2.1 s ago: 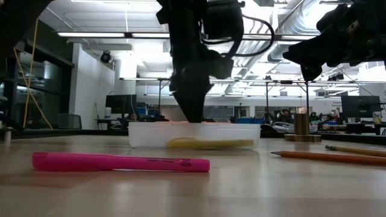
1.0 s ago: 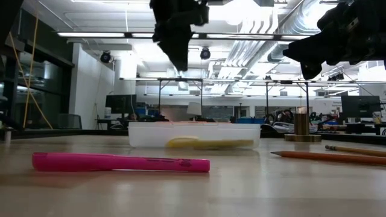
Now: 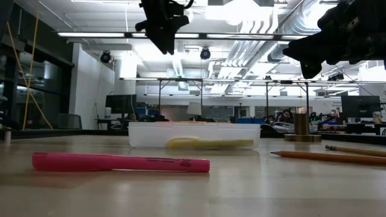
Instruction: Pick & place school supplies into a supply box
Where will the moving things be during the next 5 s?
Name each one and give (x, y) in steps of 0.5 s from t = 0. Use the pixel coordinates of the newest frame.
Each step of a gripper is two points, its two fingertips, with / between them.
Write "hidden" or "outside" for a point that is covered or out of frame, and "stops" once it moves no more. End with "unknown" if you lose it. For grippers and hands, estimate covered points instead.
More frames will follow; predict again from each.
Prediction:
robot's left gripper: (165, 54)/(173, 55) (161, 63)/(167, 63) (162, 68)/(165, 66) (161, 72)/(162, 70) (161, 91)/(162, 89) (161, 105)/(161, 103) (160, 117)/(158, 116) (155, 126)/(153, 125) (158, 129)/(156, 130) (161, 129)/(158, 130) (159, 137)/(157, 138)

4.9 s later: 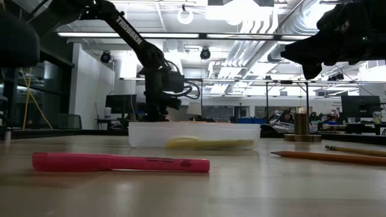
robot's left gripper: (159, 137)/(157, 137) (159, 137)/(157, 138) (159, 137)/(159, 137) (156, 133)/(156, 133) (156, 128)/(155, 128) (151, 128)/(152, 127) (147, 127)/(149, 127) (147, 128)/(150, 126) (145, 135)/(150, 134) (146, 139)/(149, 138) (145, 146)/(145, 146)

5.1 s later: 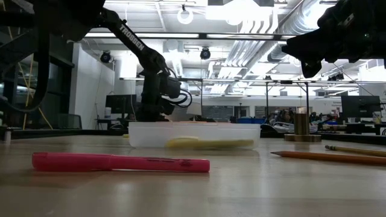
yellow highlighter: (144, 136) (140, 132) (135, 127) (143, 89) (172, 44) (207, 11) (234, 1) (256, 3) (257, 5) stops
robot's left gripper: (145, 146)/(145, 146) (146, 138)/(147, 138) (138, 128)/(139, 128) (143, 93)/(143, 92) (175, 45)/(176, 43) (209, 9)/(209, 6) outside (259, 4)/outside (259, 6)/(260, 2) stops
robot's right gripper: (284, 43)/(282, 47) (284, 42)/(282, 47) (284, 42)/(282, 47) (285, 42)/(282, 47) (285, 42)/(282, 47) (285, 24)/(282, 29) (291, 6)/(288, 11) (290, 5)/(286, 12) outside/(275, 7) outside outside/(249, 4)

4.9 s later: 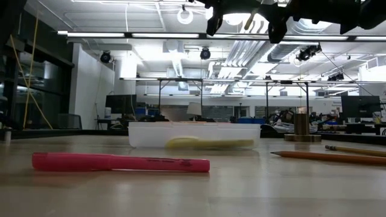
yellow highlighter: (256, 7) (256, 7) (257, 6) (257, 6) (257, 6) (257, 7) (257, 4) (256, 0) (229, 0) (205, 1) (196, 1)
robot's left gripper: (258, 7)/(259, 4) (258, 7)/(259, 3) (258, 7)/(259, 3) (246, 26)/(251, 16) (209, 59)/(214, 52) (153, 76)/(156, 76) (137, 83)/(140, 83) (113, 87)/(118, 86) (112, 83)/(117, 79) (110, 78)/(114, 73) (104, 84)/(107, 79)
robot's right gripper: outside/(248, 3) outside outside outside/(250, 2) outside/(250, 1) outside/(250, 2) outside outside outside outside outside

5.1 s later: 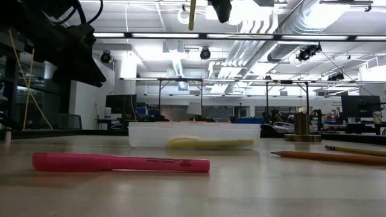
yellow highlighter: (194, 1) (198, 24) (200, 52) (202, 65) (199, 65) (200, 79) (201, 92) (201, 106) (203, 116) (202, 116) (203, 126)
robot's right gripper: outside (189, 7)/(189, 10) (185, 44)/(185, 47) (190, 51)/(190, 54) (184, 59)/(184, 60) (188, 75)/(188, 76) (188, 92)/(187, 92) (189, 106)/(188, 107) (190, 119)/(189, 119) stops

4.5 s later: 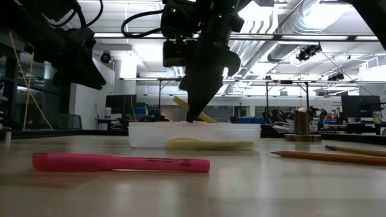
yellow highlighter: (202, 116) (203, 126) (203, 137) (204, 143) stops
robot's right gripper: (189, 119)/(188, 119) (190, 119)/(188, 120) (192, 116)/(190, 116) (208, 96)/(207, 97) (241, 88)/(239, 90) (256, 57)/(255, 60) (298, 49)/(300, 54) (321, 54)/(324, 59) (327, 80)/(333, 84) (344, 116)/(350, 119) (342, 122)/(348, 124)

